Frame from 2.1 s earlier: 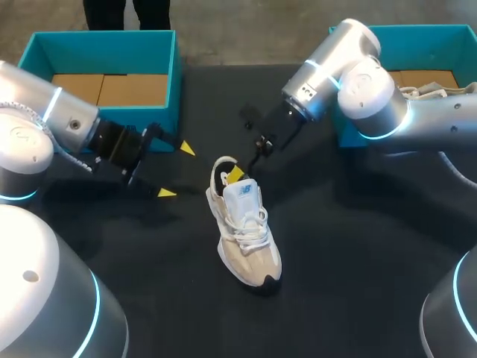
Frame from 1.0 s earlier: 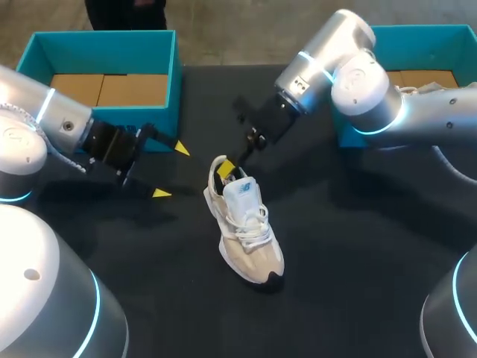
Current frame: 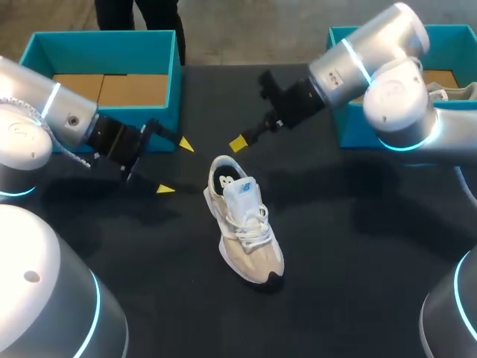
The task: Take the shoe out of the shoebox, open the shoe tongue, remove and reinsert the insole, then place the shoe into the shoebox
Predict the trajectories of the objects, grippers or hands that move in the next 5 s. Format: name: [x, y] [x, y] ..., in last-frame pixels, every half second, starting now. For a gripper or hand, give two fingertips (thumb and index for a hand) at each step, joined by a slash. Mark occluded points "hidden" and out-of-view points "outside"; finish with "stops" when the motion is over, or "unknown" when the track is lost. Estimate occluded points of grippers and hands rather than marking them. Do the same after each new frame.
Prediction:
robot's left gripper: [191, 153]/[174, 188] [184, 144]/[166, 179] [150, 119]/[130, 155] [124, 101]/[102, 137] [107, 88]/[85, 124] stops
robot's right gripper: [232, 149]/[233, 148] [238, 146]/[238, 146] [239, 147]/[239, 147] [236, 142]/[236, 142] [226, 150]/[226, 150] [222, 150]/[222, 150] [223, 152]/[223, 152] [226, 172]/[226, 172] [233, 185]/[233, 185] [234, 196]/[234, 196] [231, 205]/[231, 205]

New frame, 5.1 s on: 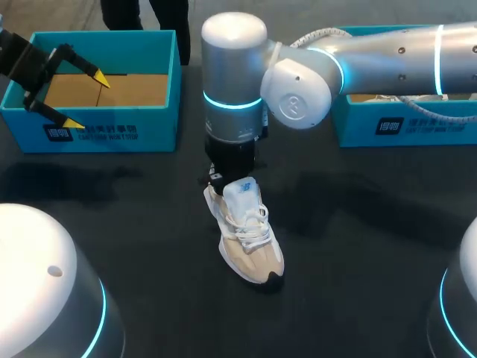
robot's right gripper: [232, 208]/[232, 208] [231, 209]/[231, 209] [227, 196]/[227, 196] [226, 198]/[226, 198] [229, 193]/[229, 193] [230, 196]/[230, 196] [236, 205]/[236, 205] [234, 207]/[234, 207] [236, 203]/[236, 203] [228, 204]/[241, 199] [217, 206]/[253, 193]

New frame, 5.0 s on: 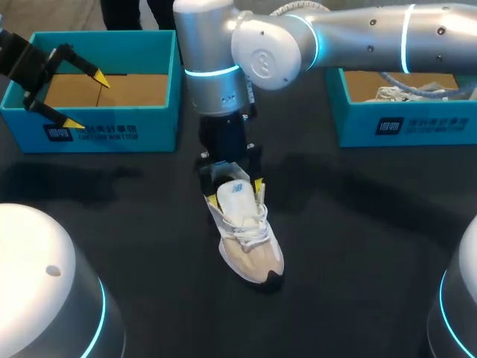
human hand: outside outside outside outside outside [142, 19]/[141, 27] [148, 15]/[147, 22] [165, 16]/[163, 25] [176, 22]/[173, 31] [171, 19]/[167, 28] [186, 18]/[182, 28]
robot's right gripper: [217, 206]/[253, 193] [212, 201]/[249, 188] [206, 194]/[247, 180] [227, 192]/[241, 188] [236, 189]/[237, 189] [233, 197]/[250, 191] [237, 204]/[252, 199] [234, 205]/[247, 200] [232, 203]/[247, 197] [231, 190]/[245, 179] [223, 197]/[236, 167]

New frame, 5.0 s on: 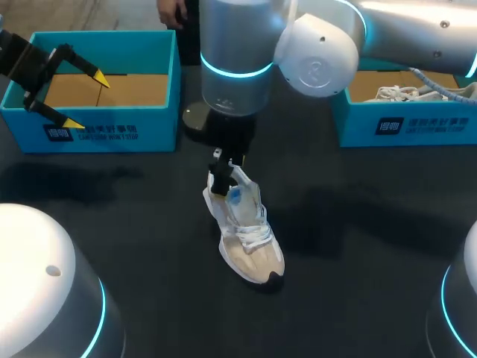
beige and white sneaker: [244, 222] [244, 222] [244, 222] [244, 222] [244, 222] [244, 222] [242, 221] [236, 213] [244, 192] [256, 169] [256, 170]
human hand: [186, 18]/[182, 28] [197, 18]/[193, 28] outside outside outside outside [204, 14]/[198, 22] outside outside outside outside
robot's right gripper: [223, 197]/[236, 167] [232, 196]/[233, 163] [230, 176]/[222, 144] [227, 171]/[214, 142] [224, 180]/[210, 152] [225, 183]/[213, 160] [224, 180]/[221, 173] [223, 172]/[222, 167] [226, 141]/[224, 135] [231, 111]/[229, 105] [232, 111]/[230, 105]

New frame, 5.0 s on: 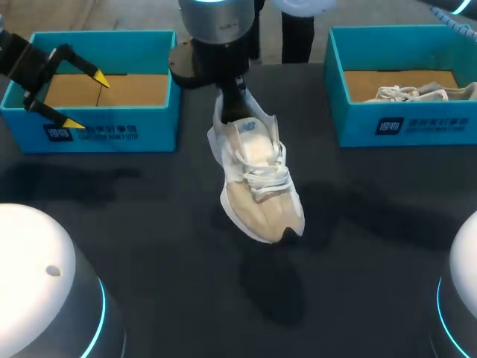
beige and white sneaker: [256, 170] [264, 160] [299, 128] [344, 91] [358, 75] [368, 73] [401, 58] [436, 42] [450, 34] [430, 33] [414, 33]
robot's right gripper: [232, 111]/[230, 105] [232, 110]/[230, 104] [274, 77]/[271, 72] [314, 47]/[311, 42] [333, 30]/[331, 25] [334, 31]/[332, 26] [378, 17]/[375, 12] [419, 6]/[417, 1] [437, 6]/[436, 2] [446, 5]/[447, 1] [457, 7]/[461, 4]

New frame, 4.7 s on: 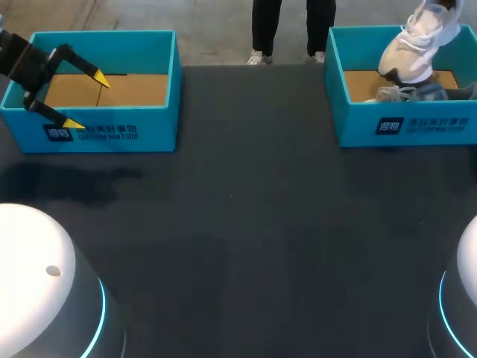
beige and white sneaker: [421, 34] [409, 33] [408, 29] [411, 19] [414, 22] [414, 33] [409, 45] [406, 53] [405, 58] [405, 64] [405, 69]
robot's right gripper: [451, 7]/[453, 3] [457, 8]/[461, 4] [462, 9]/[467, 6] [472, 9]/outside [475, 12]/outside [474, 31]/outside [466, 42]/[472, 40] [461, 48]/[466, 47] [460, 55]/[466, 53] [458, 63]/[463, 62] [457, 69]/[462, 68]

